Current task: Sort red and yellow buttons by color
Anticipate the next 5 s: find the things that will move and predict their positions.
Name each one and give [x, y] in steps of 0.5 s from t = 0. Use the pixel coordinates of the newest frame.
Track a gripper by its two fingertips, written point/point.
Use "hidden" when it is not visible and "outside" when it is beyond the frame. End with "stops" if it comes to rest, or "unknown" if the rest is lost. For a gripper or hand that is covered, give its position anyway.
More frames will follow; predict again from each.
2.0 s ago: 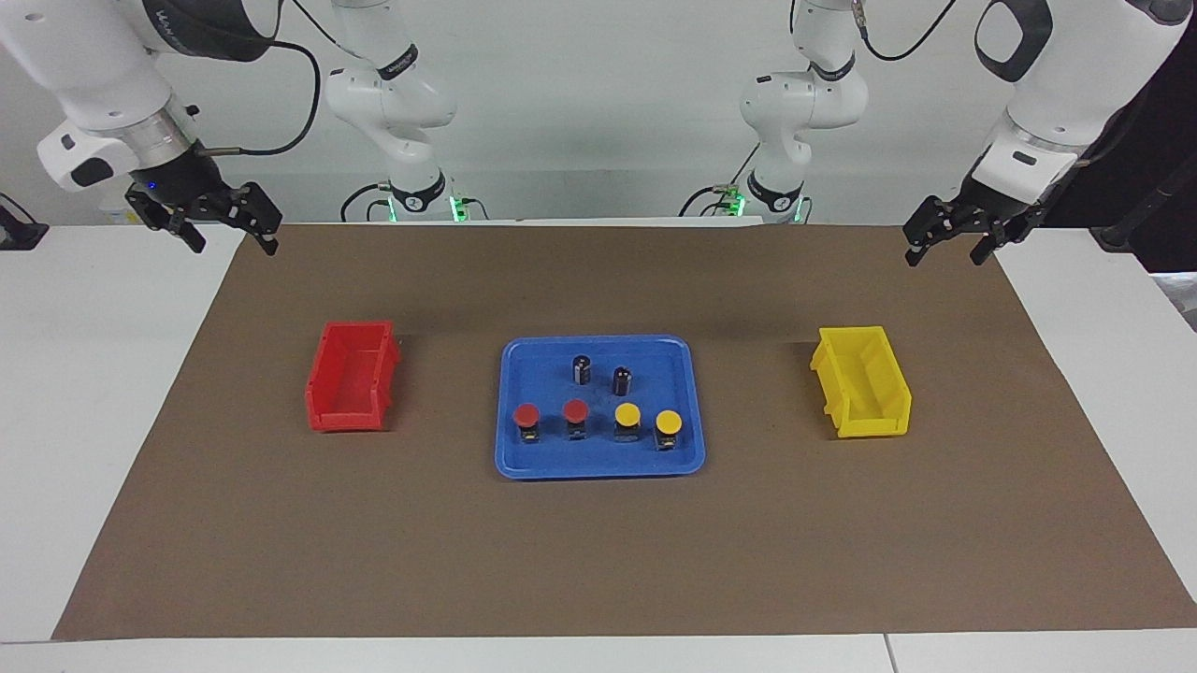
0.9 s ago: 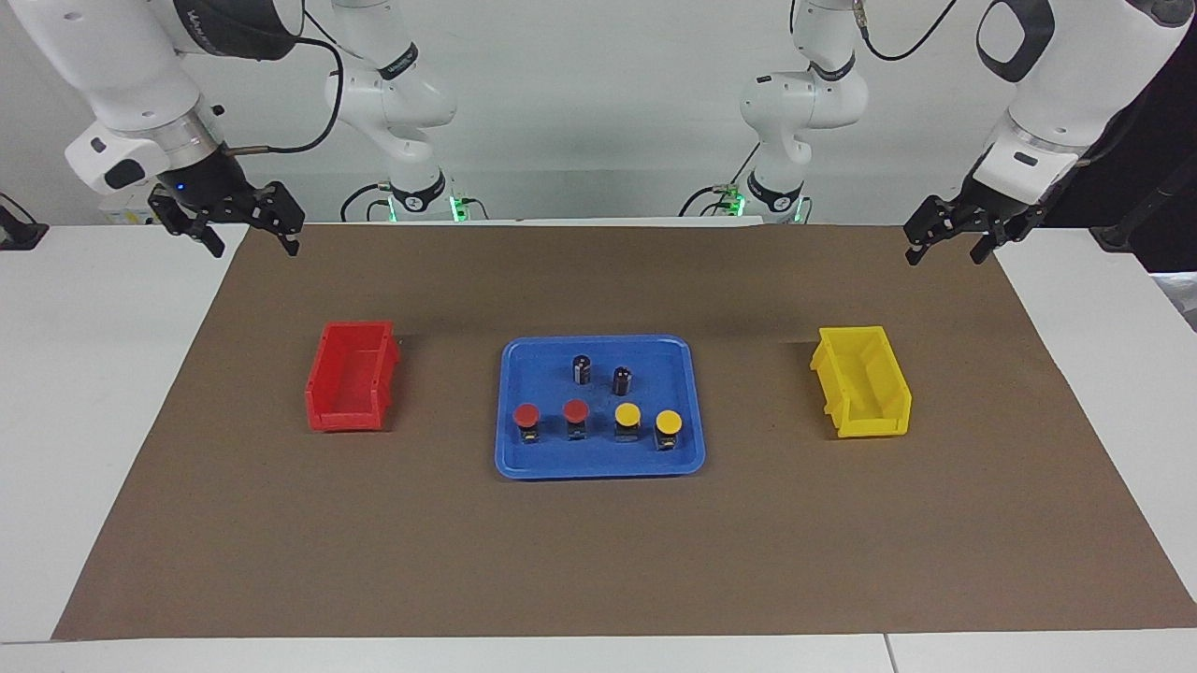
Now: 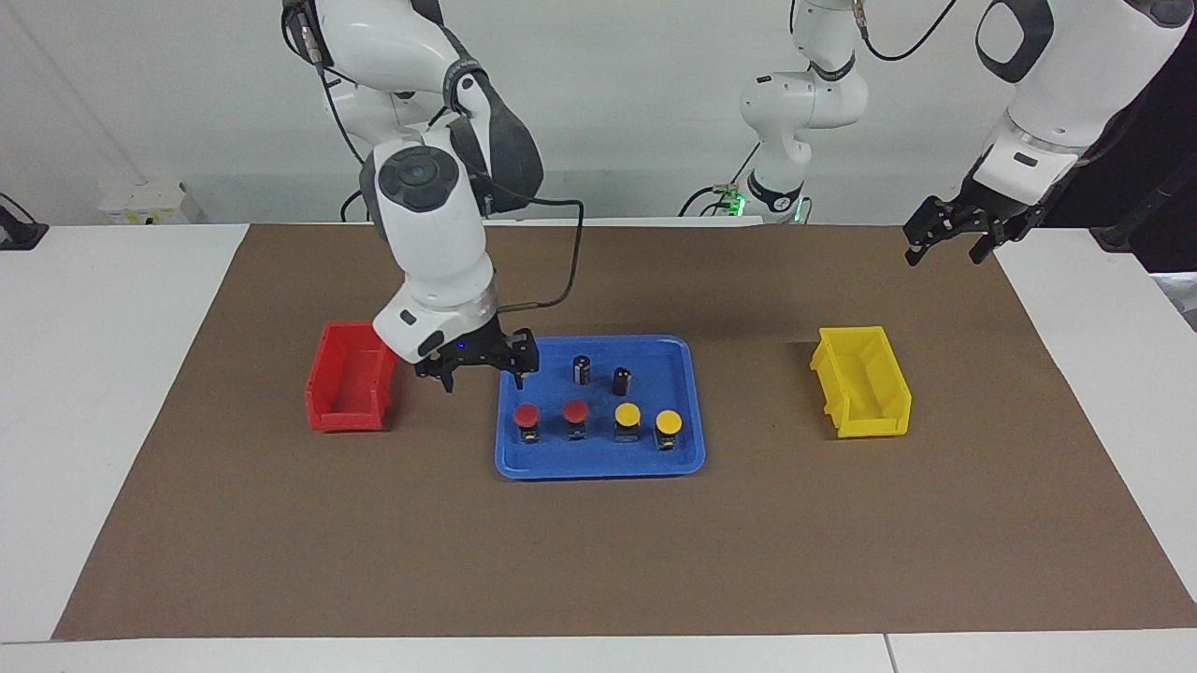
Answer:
red button: [527, 423] [527, 423] [527, 423] [527, 423] [527, 423] [510, 418] [394, 376] [349, 355] [352, 350] [353, 354] [359, 357]
yellow button: [668, 430] [668, 430] [668, 430] [668, 430] [668, 430] [668, 430] [668, 430] [669, 430] [684, 404] [805, 371] [867, 357]
robot's left gripper: [915, 260]/[975, 258] [893, 276]/[952, 273] [805, 295]/[862, 292] [726, 339]/[780, 333] [672, 387]/[725, 379] [648, 413]/[699, 404] [648, 429]/[688, 421] [657, 432]/[678, 427] [669, 404]/[692, 397] [808, 366]/[830, 359] [856, 355]/[876, 350]
robot's right gripper: [448, 386]/[513, 384] [510, 435]/[567, 430] [498, 422]/[550, 418] [499, 423]/[538, 420] [505, 424]/[542, 421] [510, 426]/[532, 425] [386, 387]/[411, 384] [325, 350]/[347, 348] [343, 350]/[364, 347] [342, 356]/[363, 353] [335, 356]/[370, 352]

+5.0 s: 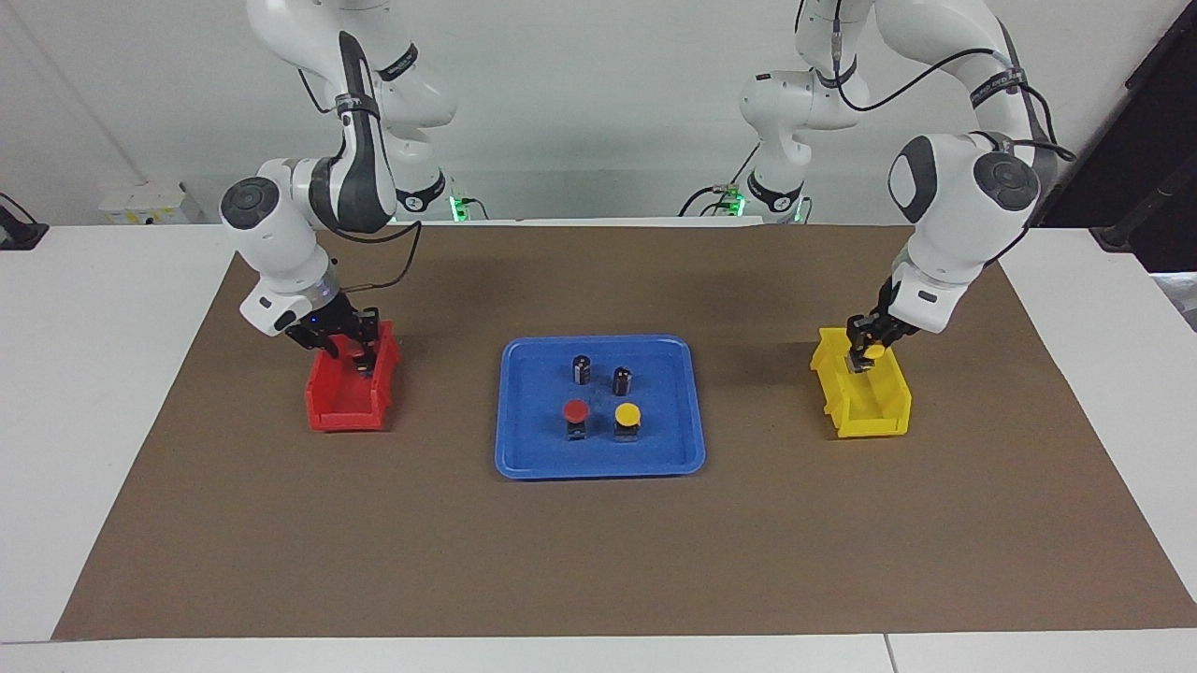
red button: [576, 419] [576, 419] [576, 419] [576, 419] [576, 419] [576, 419] [576, 419] [558, 417] [494, 412] [345, 384] [335, 389]
robot's left gripper: [858, 354]/[879, 349] [854, 354]/[874, 349] [844, 358]/[863, 353] [847, 361]/[866, 357] [849, 363]/[871, 357] [851, 364]/[880, 357] [849, 353]/[895, 342] [725, 354]/[778, 347] [653, 390]/[706, 384] [598, 410]/[648, 402] [609, 416]/[642, 410]
robot's right gripper: [337, 356]/[368, 352] [321, 353]/[360, 348] [382, 359]/[433, 356] [512, 397]/[564, 397] [543, 424]/[594, 423] [546, 426]/[592, 425] [550, 425]/[591, 424] [568, 423]/[586, 422] [484, 415]/[504, 415] [336, 383]/[357, 382] [328, 388]/[347, 387]

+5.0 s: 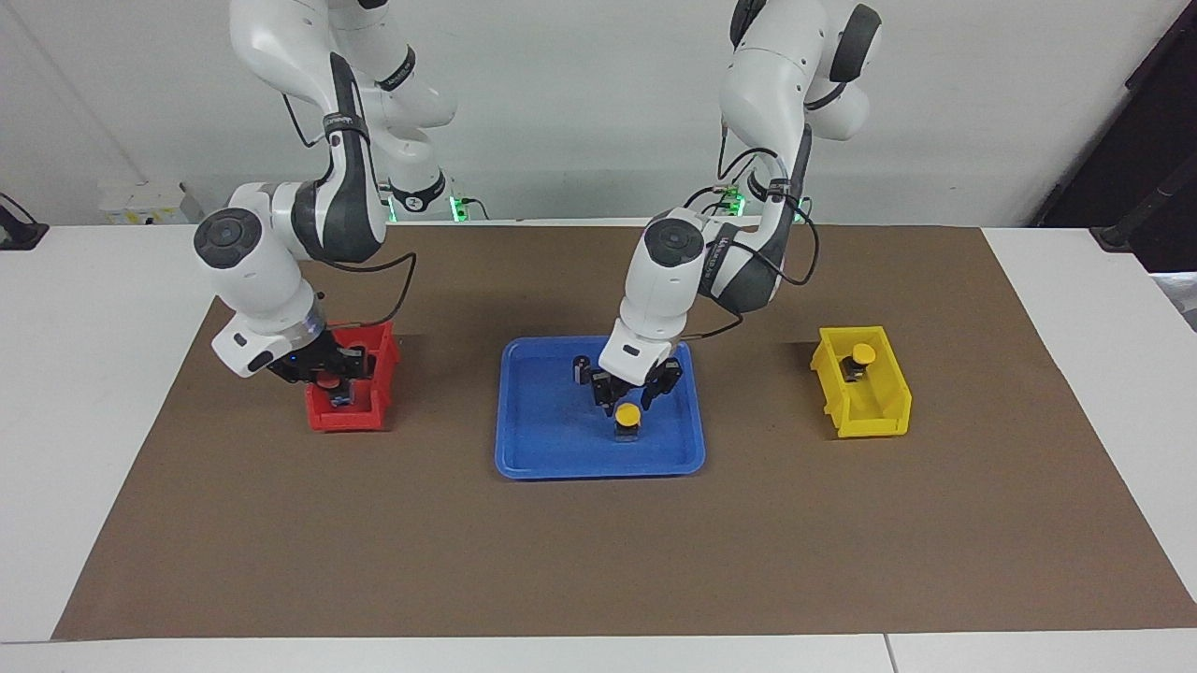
yellow button: [627, 421] [627, 422] [627, 423] [670, 418] [797, 399] [881, 376] [872, 381] [870, 390] stops
robot's left gripper: [608, 416]/[642, 409] [609, 420]/[643, 414] [613, 425]/[638, 421] [622, 427]/[644, 422] [781, 401]/[805, 395] [879, 375]/[901, 375] [867, 380]/[888, 380] [863, 388]/[884, 387] [860, 395]/[881, 394] [853, 393]/[896, 391] [884, 369]/[933, 367]
robot's right gripper: [326, 388]/[346, 387] [337, 392]/[357, 391] [334, 393]/[364, 392] [323, 389]/[362, 386] [288, 355]/[343, 352] [252, 284]/[322, 282] [239, 264]/[308, 264] [223, 273]/[294, 273] [233, 267]/[304, 266] stops

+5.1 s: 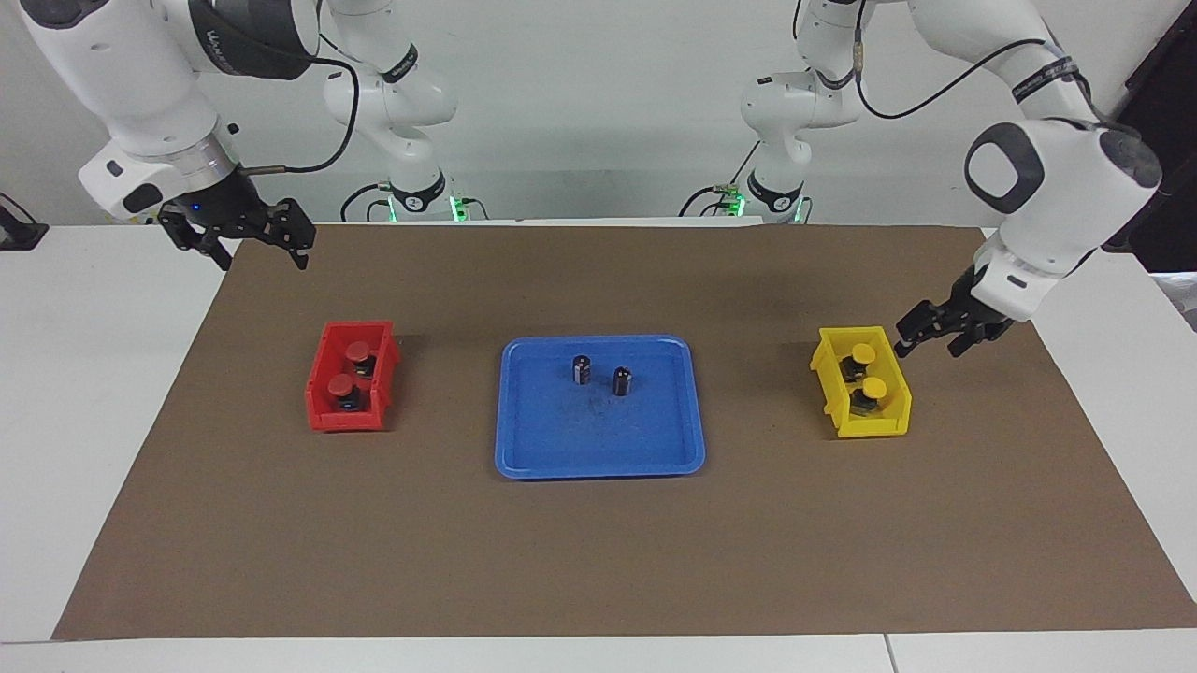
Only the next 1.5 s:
robot's left gripper: [902, 355]/[952, 353] [928, 266]/[985, 269] [889, 253]/[952, 252] [906, 246]/[966, 243]

